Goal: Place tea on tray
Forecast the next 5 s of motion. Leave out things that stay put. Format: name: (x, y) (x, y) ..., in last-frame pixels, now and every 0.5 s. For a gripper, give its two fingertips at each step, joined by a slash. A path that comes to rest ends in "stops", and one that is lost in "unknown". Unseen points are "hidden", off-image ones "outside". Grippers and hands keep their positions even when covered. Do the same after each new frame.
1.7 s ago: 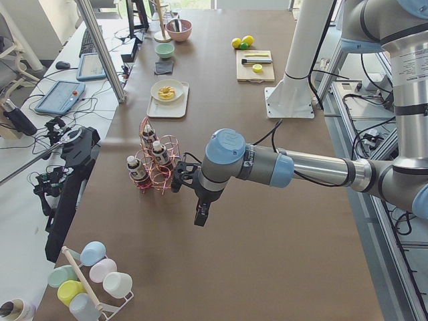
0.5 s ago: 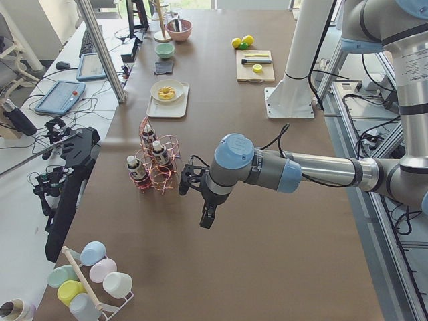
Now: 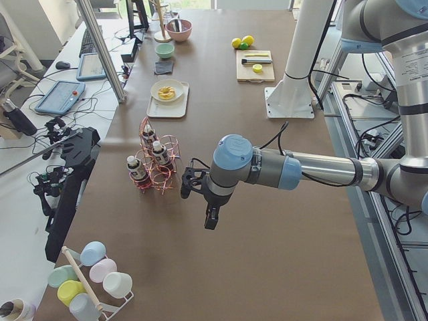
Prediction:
robot's left gripper: (208, 225)/(211, 202) (211, 226)/(214, 203) (210, 226)/(214, 201) (185, 203)/(192, 181) (159, 174)/(168, 154) (154, 159)/(161, 141) (152, 151)/(159, 134) (153, 152)/(160, 137) (154, 152)/(160, 138) (156, 150)/(160, 141) (156, 146)/(158, 141)

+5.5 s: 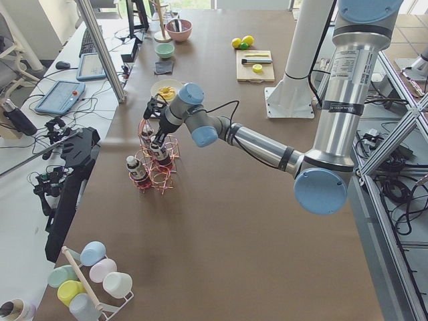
tea bottle with white cap: (161, 155) (169, 134) (177, 114) (187, 98) (199, 91) (208, 89) (214, 88) (217, 88) stops
robot's left gripper: (150, 136)/(153, 130) (157, 120)/(159, 114) (173, 103)/(174, 97) (181, 80)/(183, 76) (198, 76)/(201, 72) (206, 75)/(209, 71) (211, 75)/(214, 72) (214, 76)/(217, 72) (215, 76)/(218, 73) (214, 77)/(218, 72) (206, 73)/(214, 64)

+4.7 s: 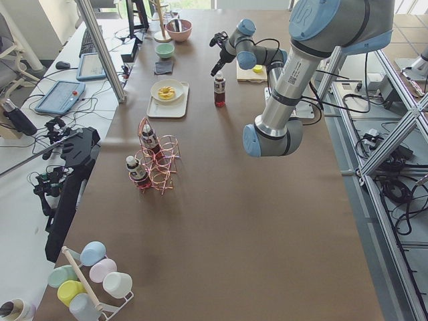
tea bottle with white cap: (219, 90) (219, 90) (219, 90) (219, 90) hidden hidden hidden hidden hidden hidden (170, 95)
robot's left gripper: (212, 76)/(219, 68) (200, 73)/(207, 64) (182, 89)/(193, 79) (174, 118)/(187, 106) (174, 124)/(187, 111) (174, 124)/(187, 112) (175, 127)/(188, 115) (176, 129)/(189, 116) (176, 130)/(189, 117) (181, 148)/(193, 133) (192, 165)/(202, 147)
robot's right gripper: outside (203, 2)/outside (203, 23)/(202, 19) (214, 52)/(214, 46) (217, 70)/(217, 63) (218, 76)/(219, 69) (219, 78)/(219, 75) (216, 77)/(216, 74) (200, 74)/(201, 71) (173, 78)/(175, 75) (164, 84)/(165, 81)

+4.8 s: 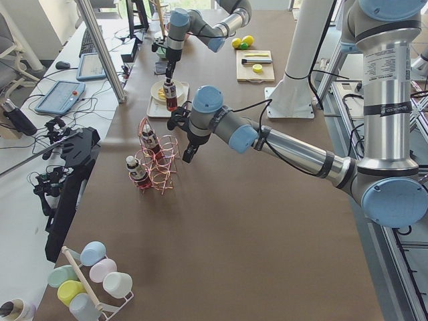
robot's left gripper: (188, 160)/(199, 143) (195, 169)/(206, 151) (197, 171)/(208, 153) (197, 172)/(207, 153) (197, 173)/(207, 154) (198, 176)/(206, 156) (199, 181)/(205, 160) (199, 183)/(204, 162) (200, 185)/(205, 164) (198, 184)/(203, 162) (200, 192)/(203, 171)
robot's right gripper: (166, 82)/(168, 79) (163, 85)/(165, 82) (163, 85)/(165, 82) (163, 86)/(165, 81) (165, 78)/(169, 70) (175, 44)/(176, 37) (188, 12)/(185, 6) (202, 1)/outside outside outside outside

